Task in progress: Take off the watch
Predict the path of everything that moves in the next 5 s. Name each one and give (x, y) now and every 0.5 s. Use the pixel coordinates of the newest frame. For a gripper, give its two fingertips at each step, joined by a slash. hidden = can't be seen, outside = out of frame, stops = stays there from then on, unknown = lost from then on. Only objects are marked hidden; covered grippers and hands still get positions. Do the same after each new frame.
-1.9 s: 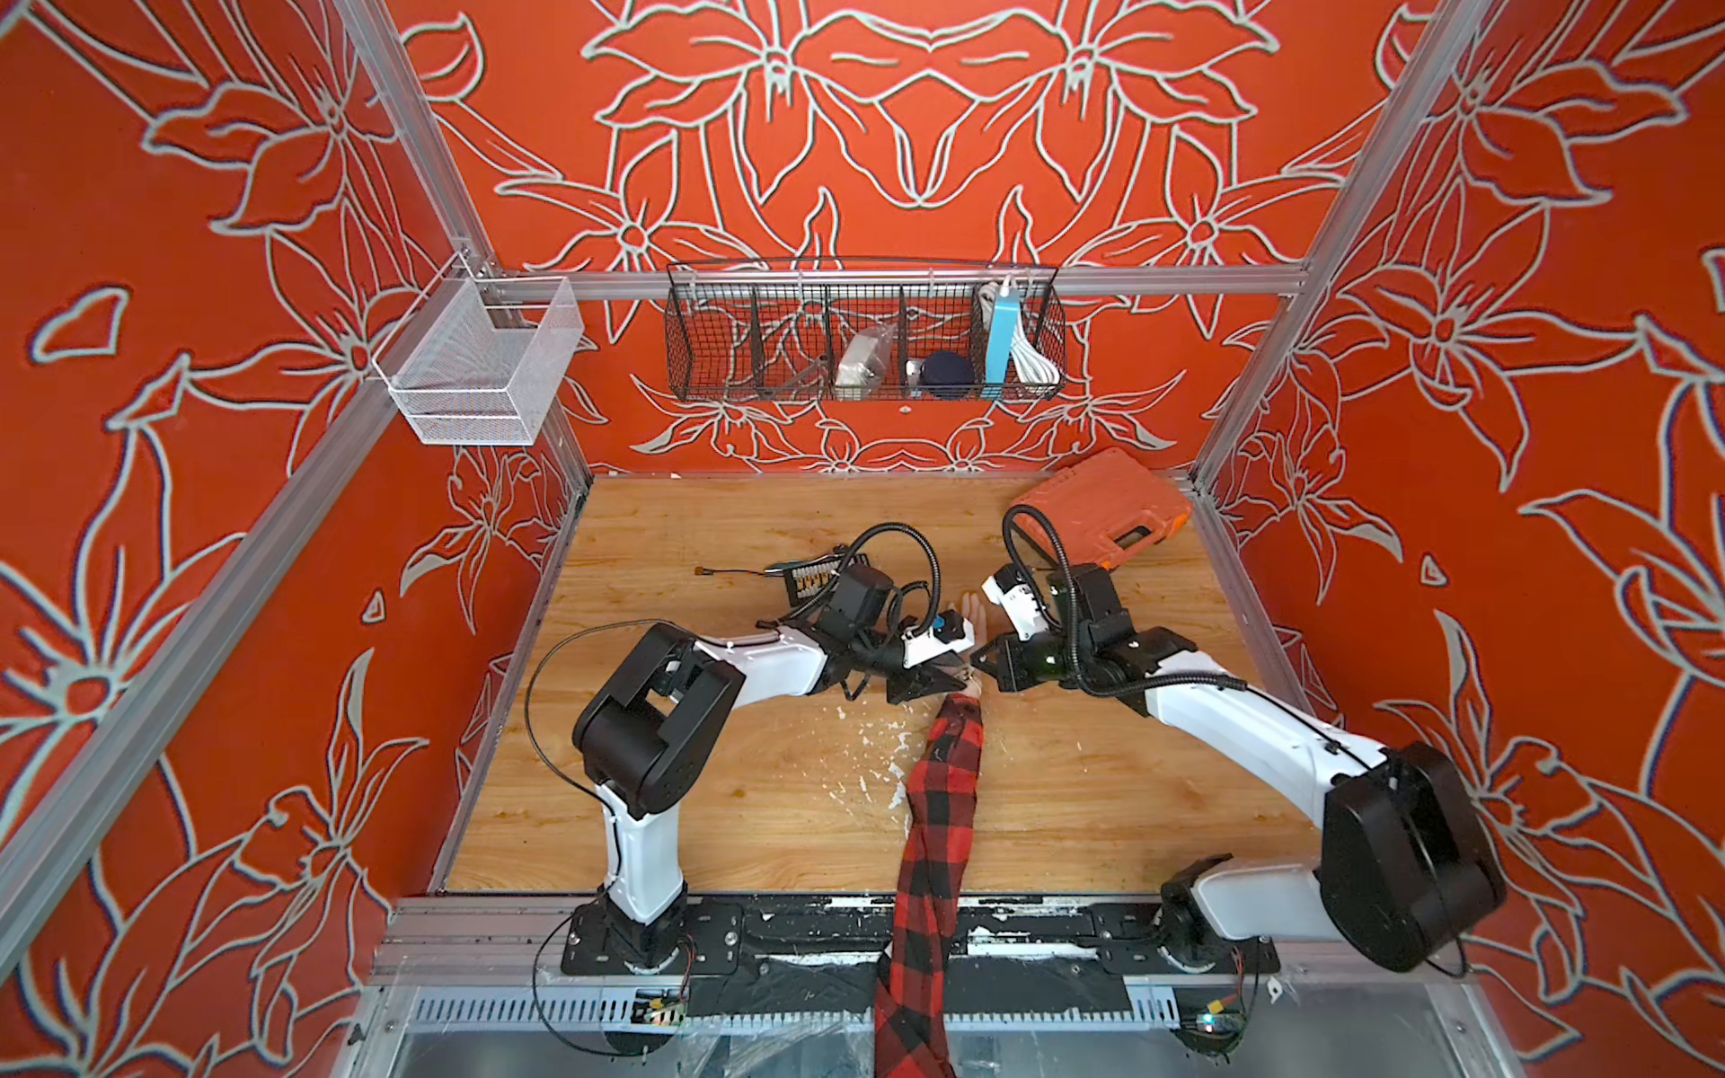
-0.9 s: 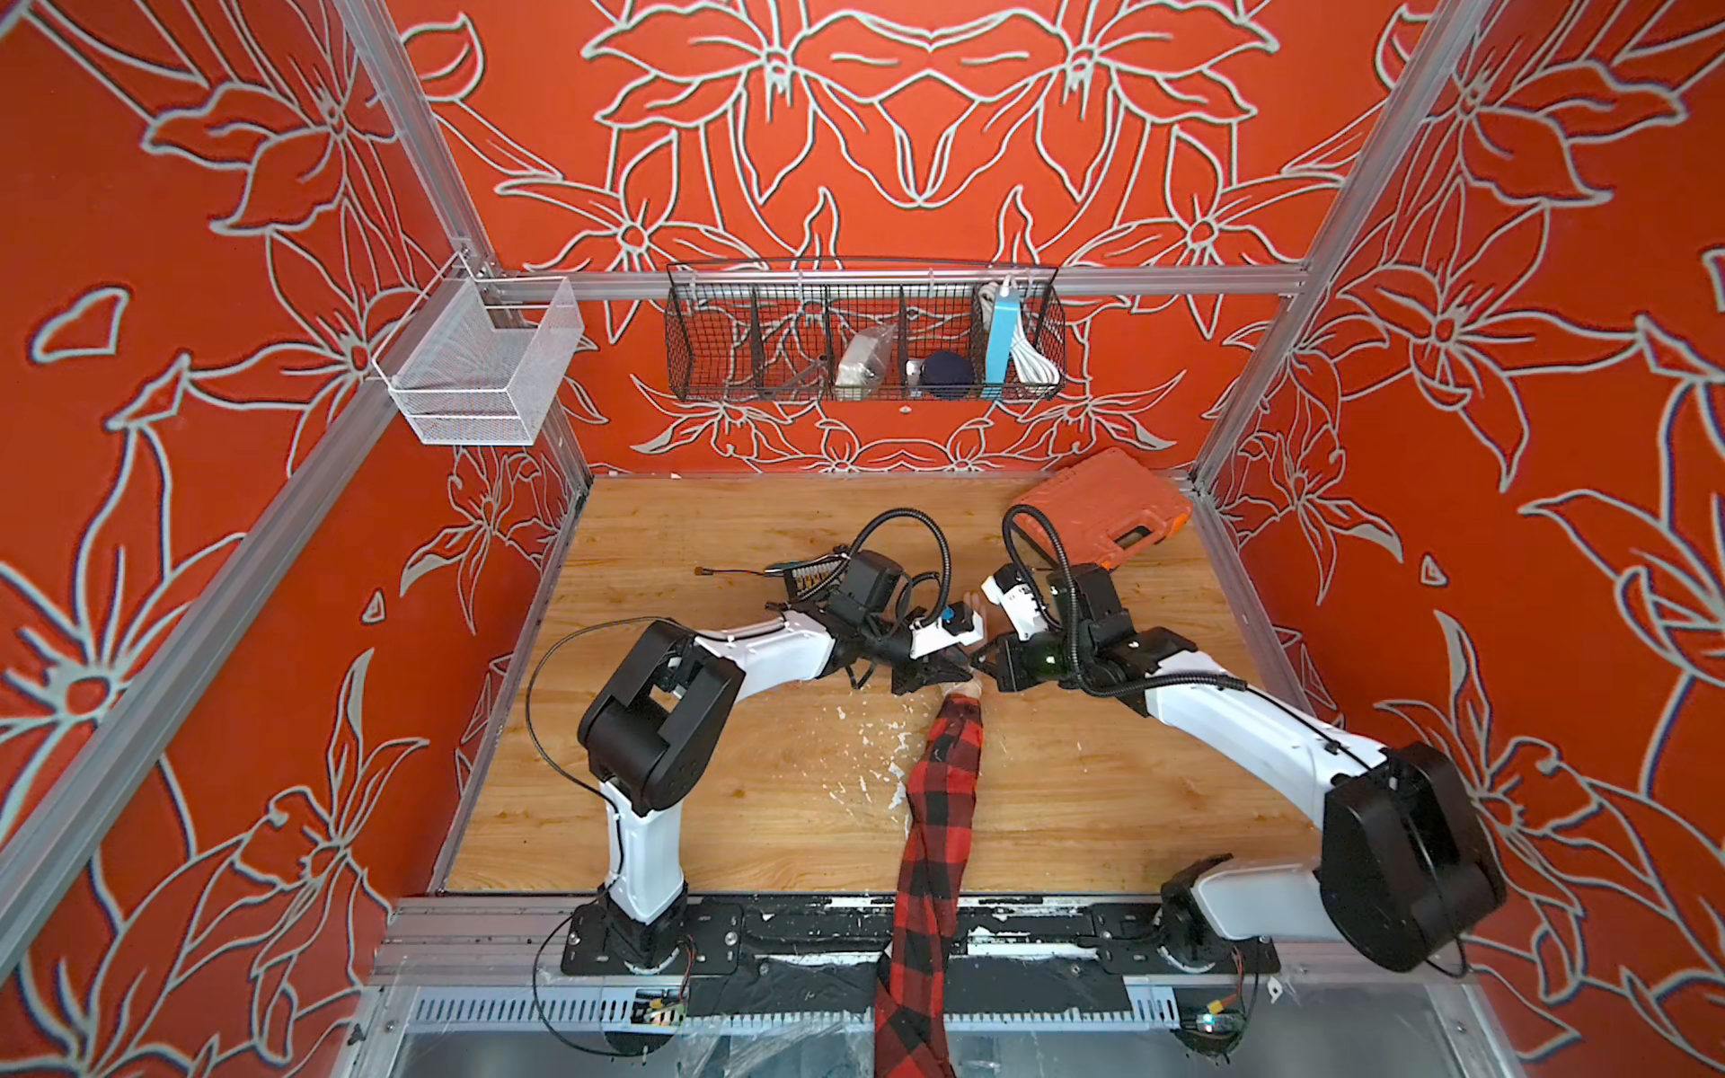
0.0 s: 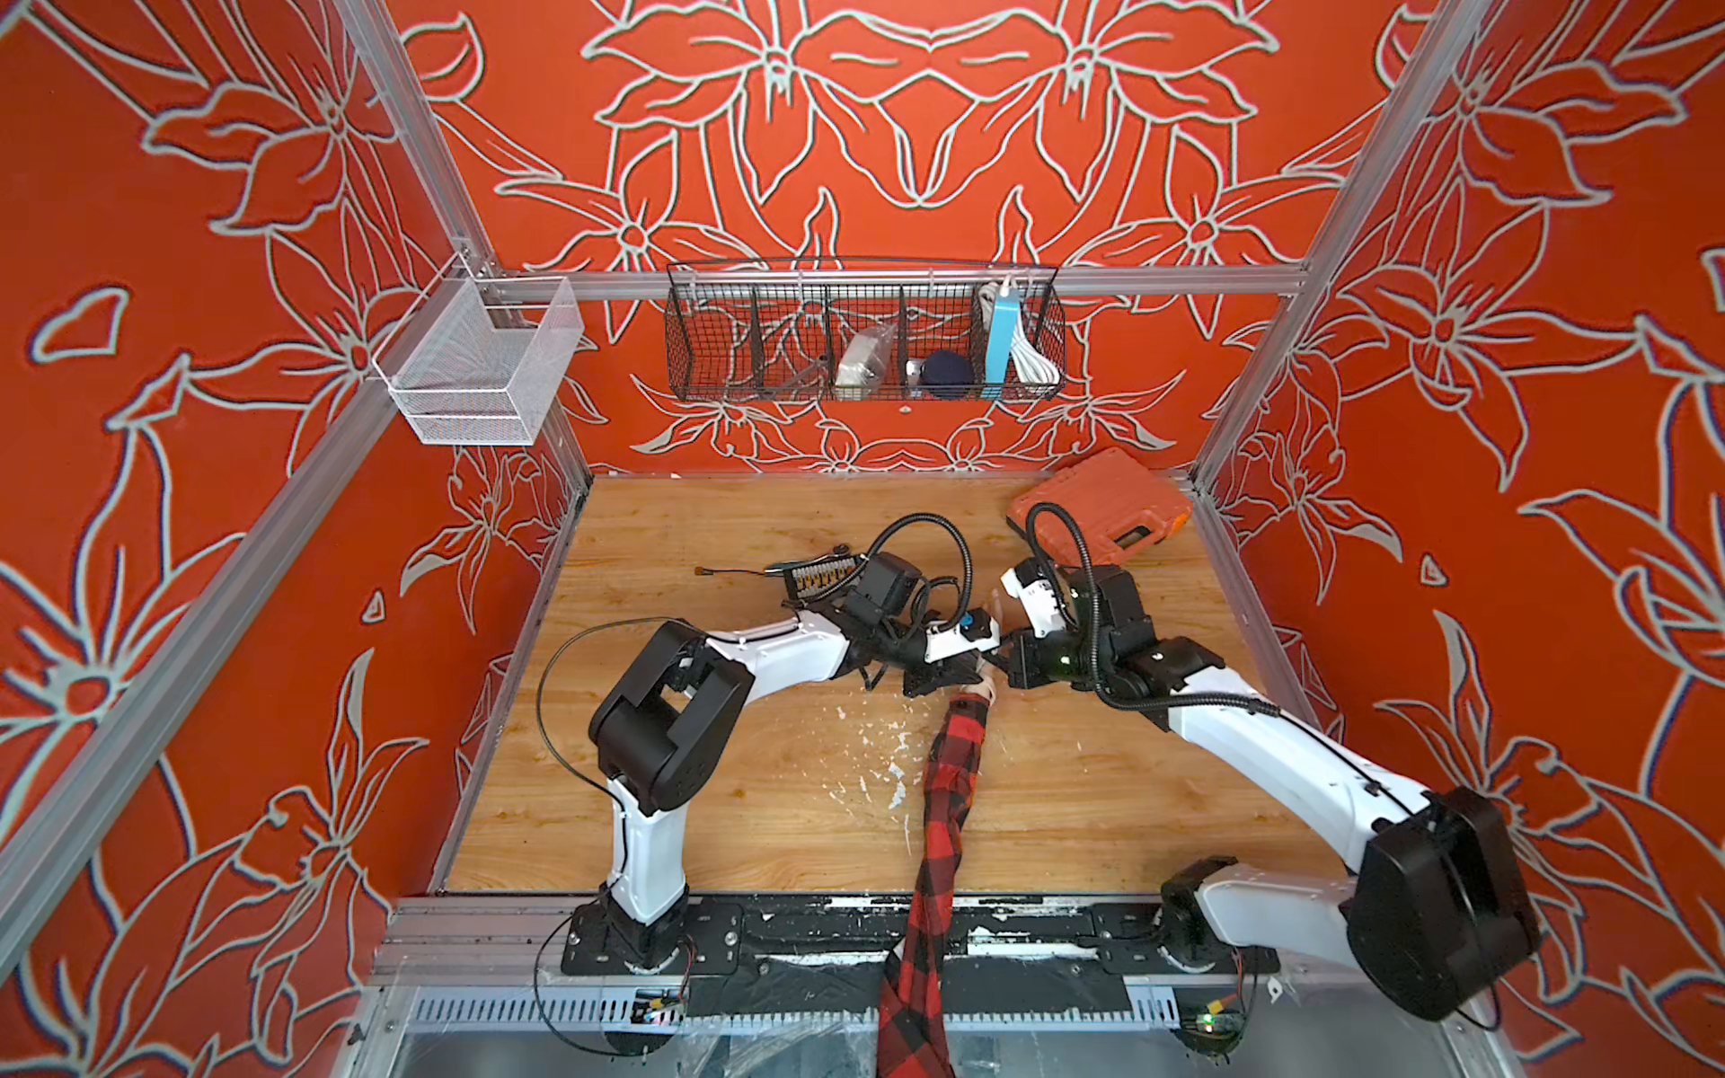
beige wristwatch: (973, 690) (989, 695) (1000, 686) (989, 685) (1005, 698) (1008, 698) (1011, 700) (1011, 701) (1024, 712) stops
mannequin arm in plaid sleeve: (941, 835) (960, 835) (955, 833) (957, 833) (968, 838) (970, 838) (970, 838) (968, 838) (982, 844) stops
robot's left gripper: (980, 670)/(980, 682) (965, 683)/(966, 703) (986, 654)/(990, 671) (988, 646)/(997, 656) (979, 663)/(988, 672) (1013, 661)/(1020, 673) (973, 665)/(981, 674) stops
robot's right gripper: (984, 650)/(985, 650) (1010, 670)/(1011, 670) (1011, 663)/(1013, 663) (1005, 657)/(1007, 657) (1034, 671)/(1035, 671) (1040, 674)/(1042, 675) (1015, 676)/(1016, 677) (996, 676)/(998, 676) (996, 656)/(1012, 660) (1032, 671)/(1080, 692) (1020, 689)/(1057, 716)

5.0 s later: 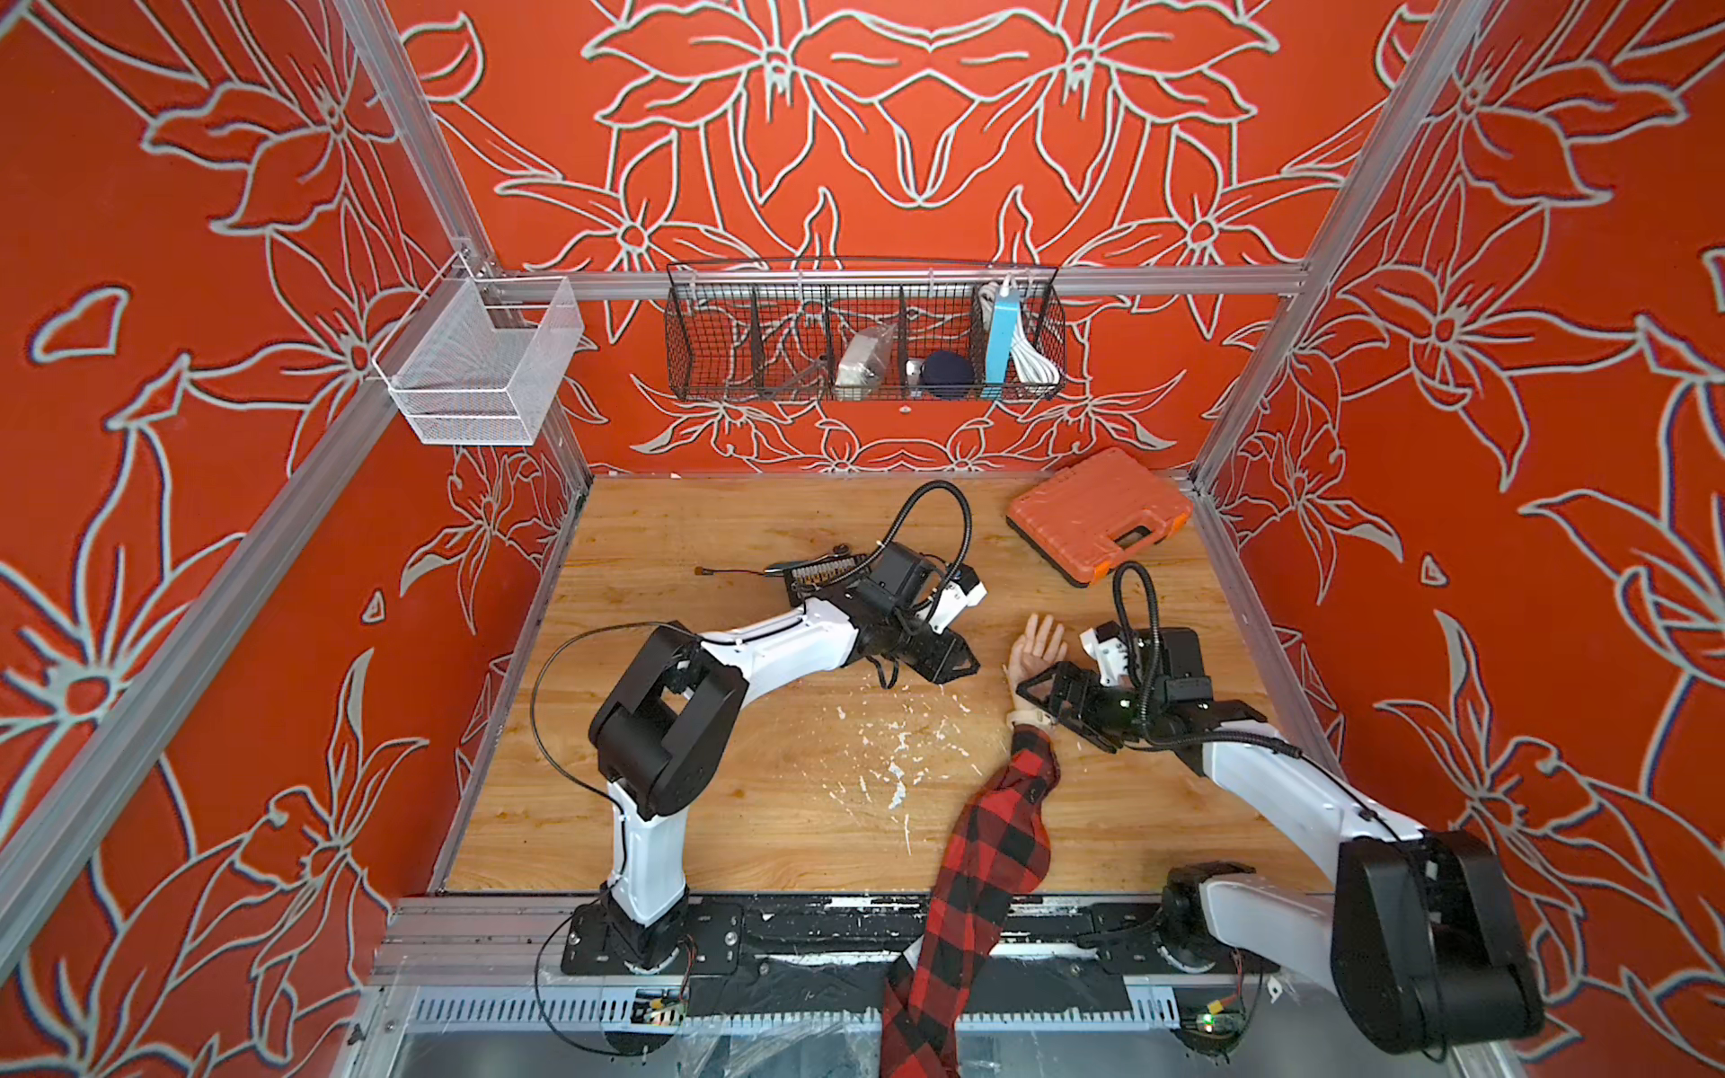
robot's left gripper: (967, 662)/(978, 669) (966, 661)/(977, 669) (966, 658)/(976, 666) (948, 653)/(959, 660) (935, 649)/(946, 656) (935, 649)/(946, 657) (957, 680)/(969, 695) (994, 699)/(997, 724) stops
robot's right gripper: (1020, 689)/(1057, 716) (1015, 680)/(1046, 709) (1012, 668)/(1036, 701) (989, 658)/(1011, 689) (952, 648)/(974, 676) (961, 634)/(993, 652) (1009, 693)/(1056, 694) (1032, 691)/(1082, 693) stops

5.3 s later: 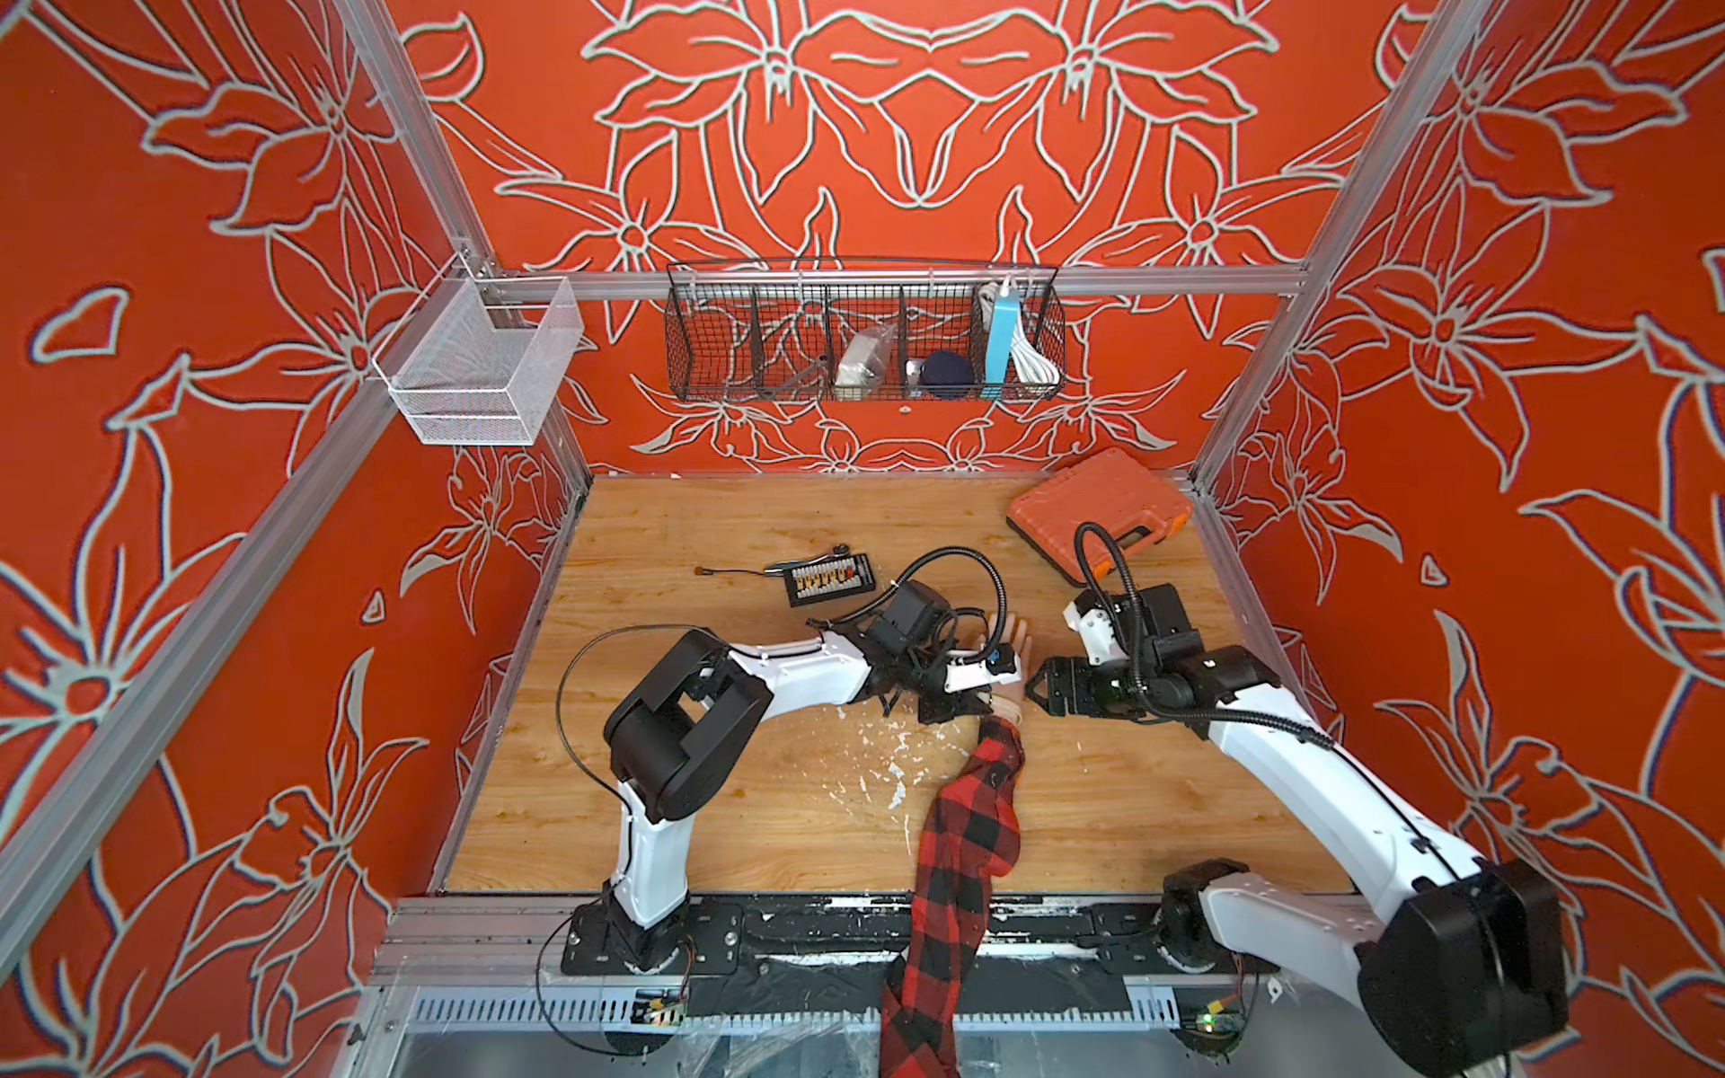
beige wristwatch: (1000, 709) (991, 705) (982, 701) (967, 692) (952, 677) (873, 646) (793, 705) (802, 686) (800, 676) (783, 671) (768, 668)
robot's left gripper: (989, 693)/(990, 712) (975, 703)/(976, 715) (971, 687)/(972, 698) (968, 665)/(969, 675) (951, 632)/(953, 642) (876, 609)/(882, 617) (775, 665)/(785, 669) (785, 652)/(794, 655) (792, 649)/(800, 651) (766, 642)/(774, 643) (728, 629)/(755, 630)

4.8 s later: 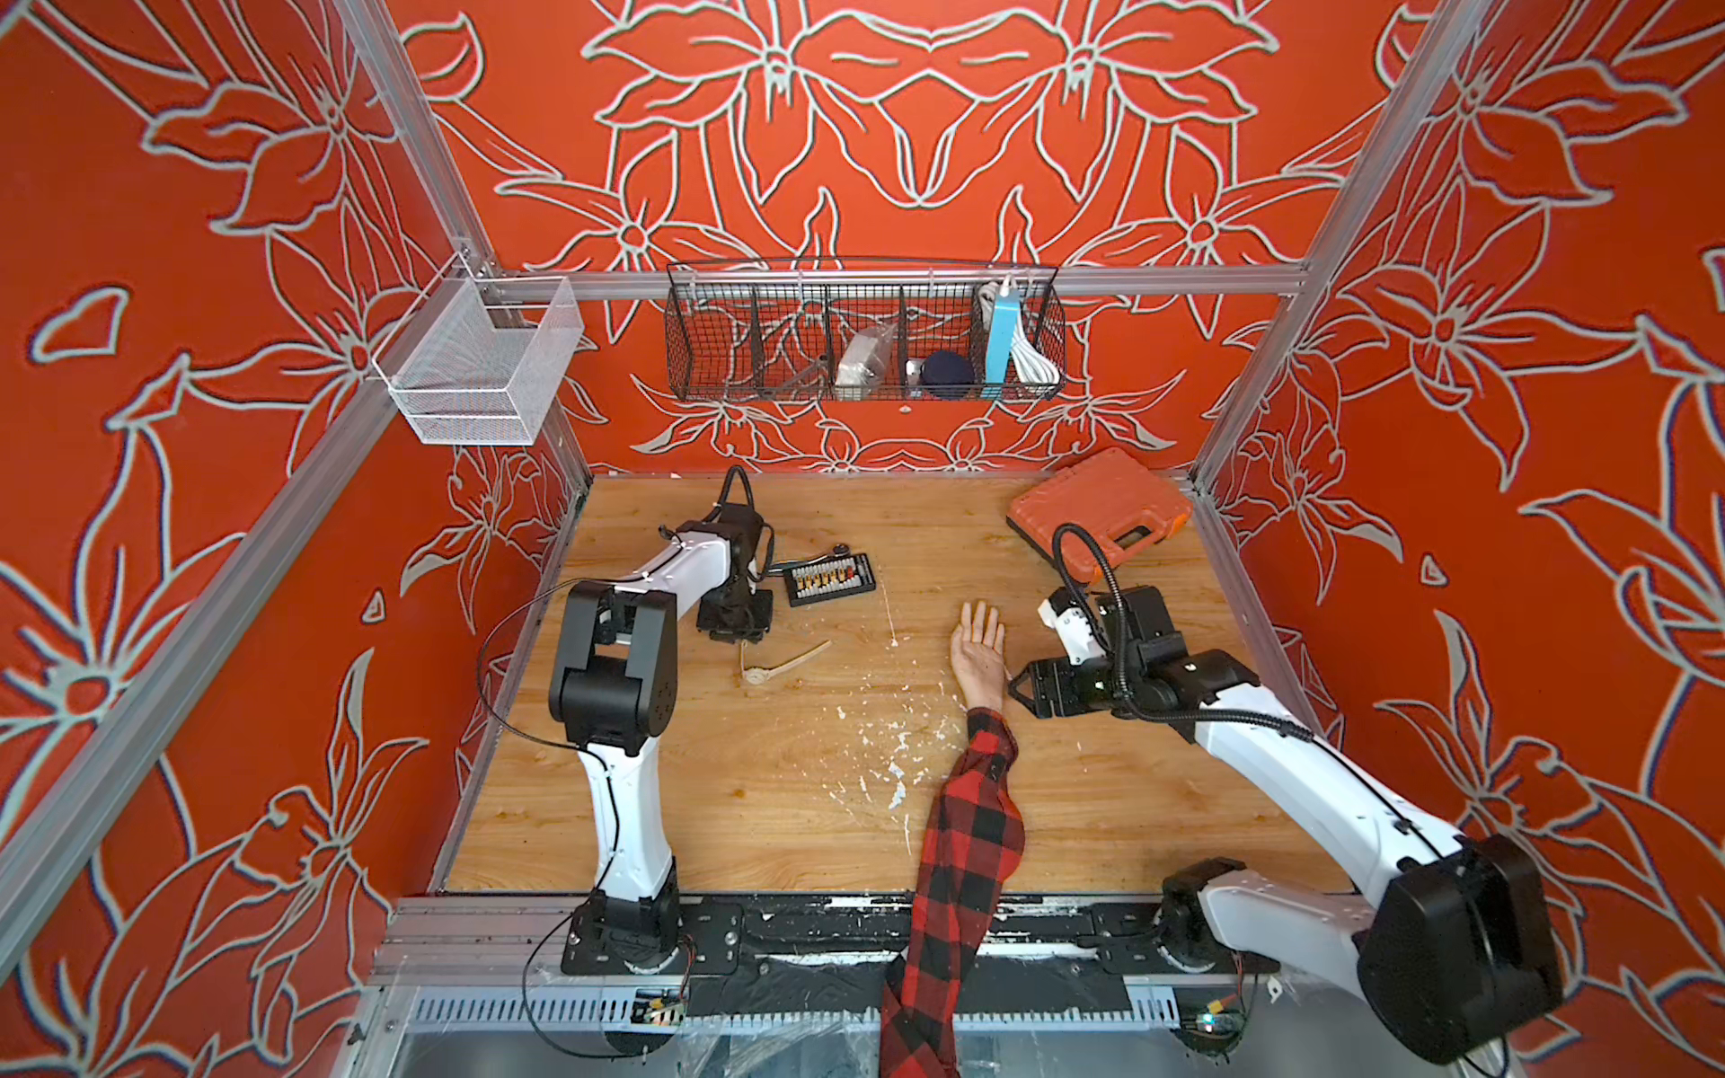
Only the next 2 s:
robot's left gripper: (738, 640)/(756, 640) (709, 615)/(758, 613) (674, 611)/(737, 604) (637, 659)/(700, 645) (658, 652)/(719, 643)
robot's right gripper: (1010, 689)/(1052, 682) (1015, 678)/(1065, 672) (1071, 606)/(1140, 601) (1137, 618)/(1208, 628) (1109, 636)/(1176, 640)

